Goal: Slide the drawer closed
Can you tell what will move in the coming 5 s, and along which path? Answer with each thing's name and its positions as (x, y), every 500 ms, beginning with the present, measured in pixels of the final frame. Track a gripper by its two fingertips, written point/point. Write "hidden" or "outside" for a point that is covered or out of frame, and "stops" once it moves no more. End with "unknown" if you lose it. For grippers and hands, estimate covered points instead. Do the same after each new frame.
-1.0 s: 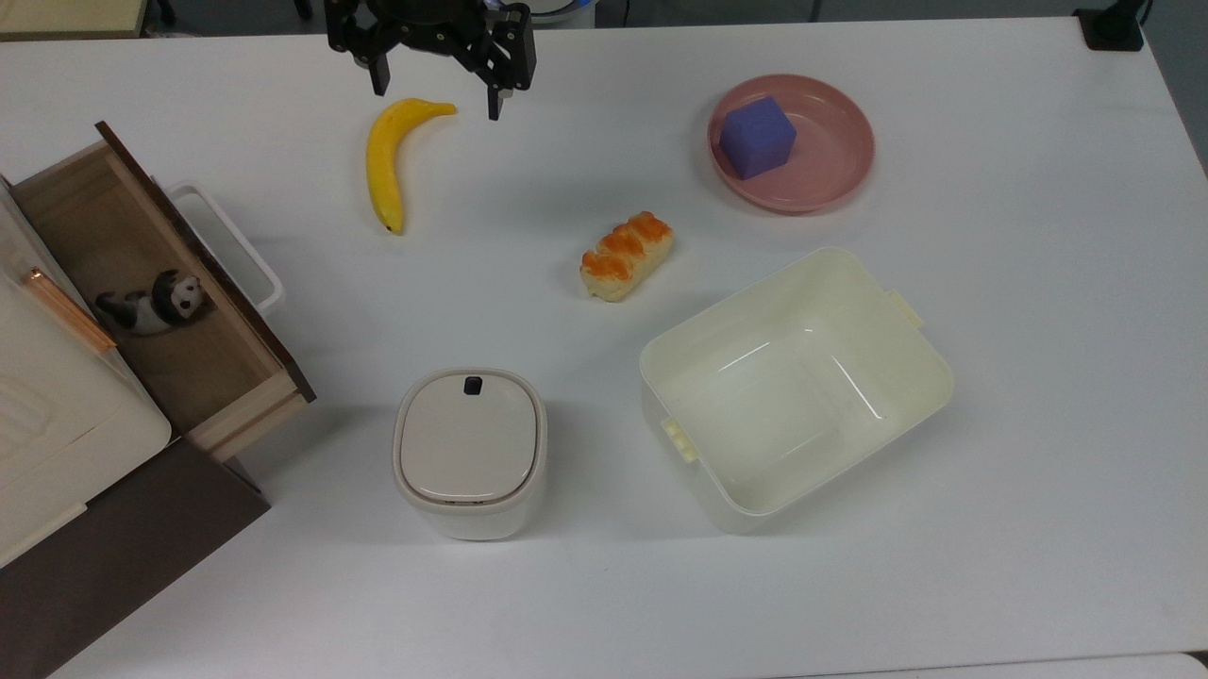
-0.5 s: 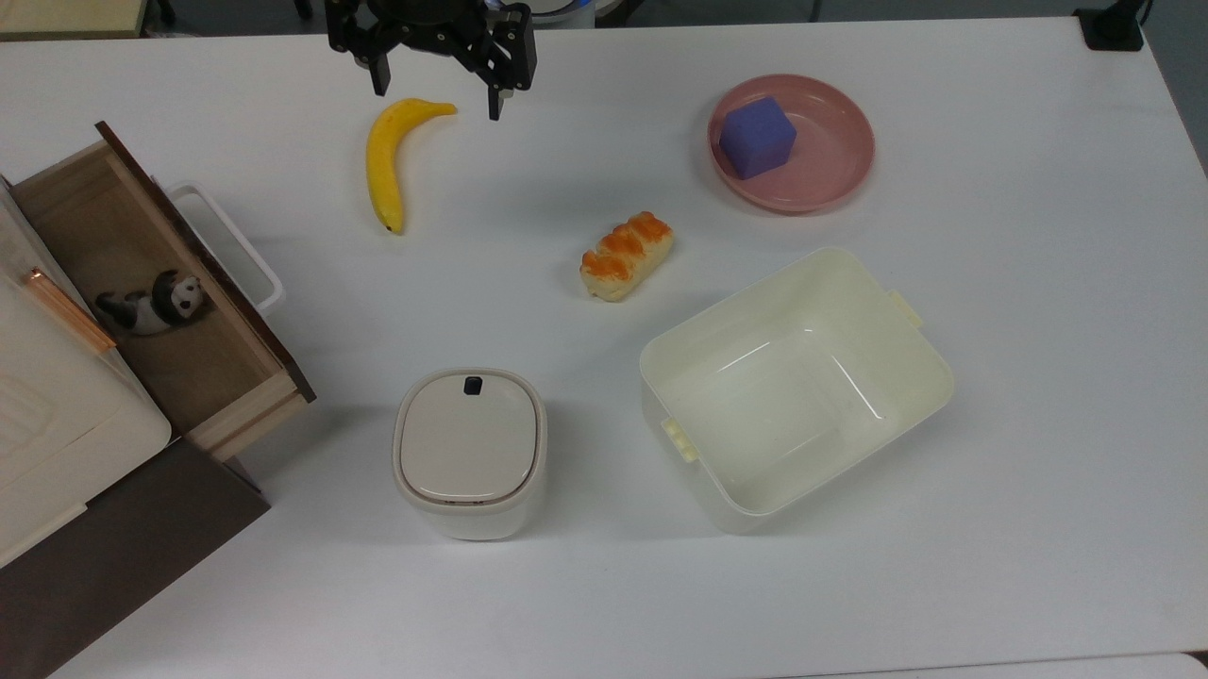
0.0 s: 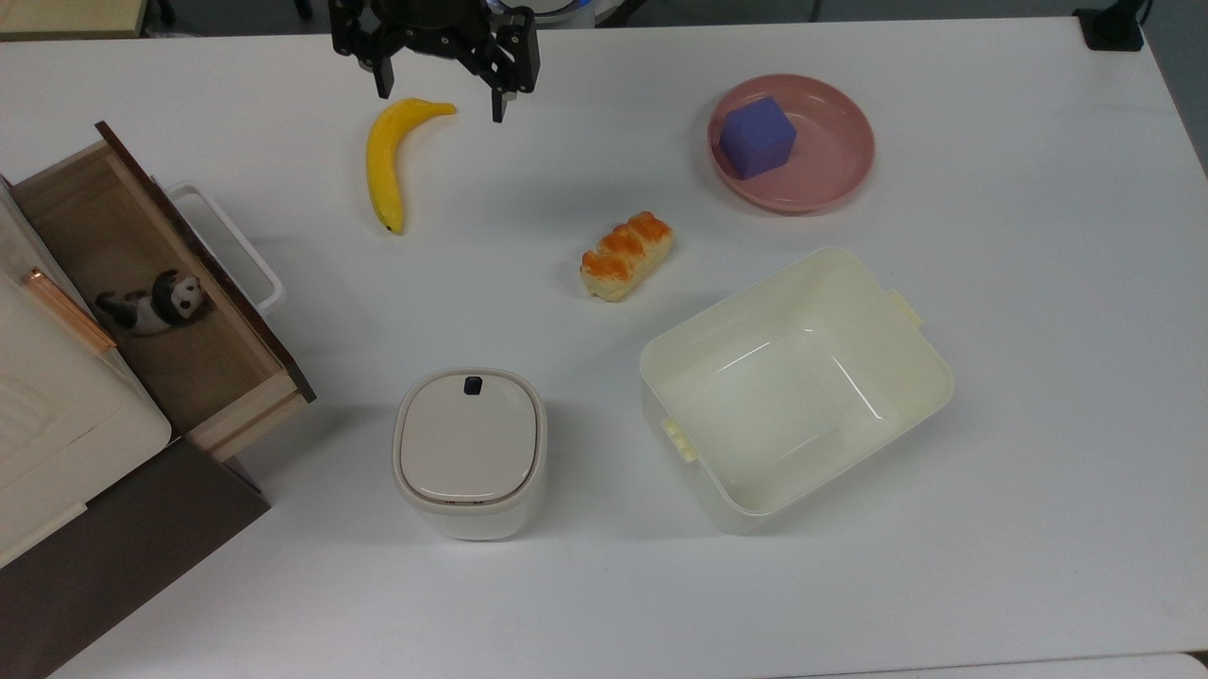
wooden drawer with white handle: (162, 292) (162, 292) (162, 292) (162, 292) (162, 292) (162, 292) (162, 292) (149, 301) (116, 321) (78, 344) (62, 354)
toy panda: (153, 304) (153, 304) (153, 304) (153, 304) (153, 304) (153, 304) (153, 304) (140, 311) (106, 331) hidden hidden
gripper: (393, 89)/(497, 111) (416, 103)/(488, 112) (454, 112)/(459, 112) (439, 112)/(441, 112) (384, 140)/(385, 140) (327, 203)/(327, 204) (293, 238)/(294, 239) (264, 262)/(264, 263) (214, 280)/(215, 280) (169, 294)/(170, 294) (155, 307)/(155, 307)

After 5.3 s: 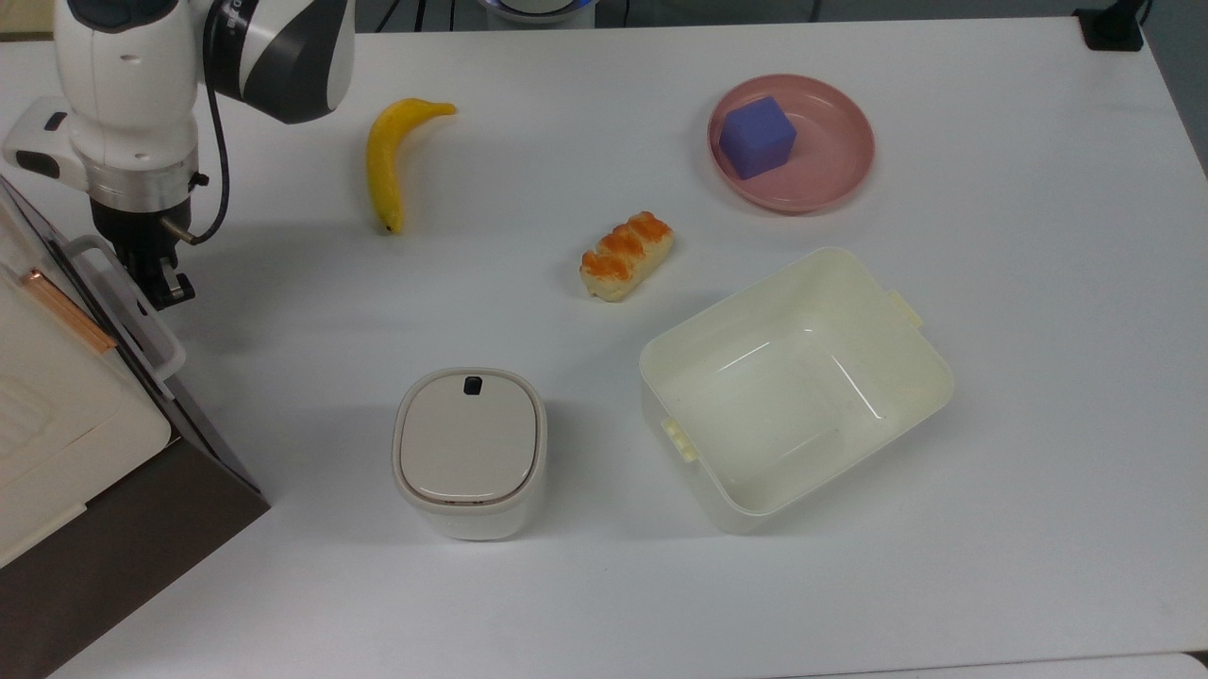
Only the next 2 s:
gripper: (154, 307)/(154, 308) (289, 314)/(290, 315) (451, 241)/(452, 242) (444, 112)/(490, 117) (409, 74)/(515, 84)

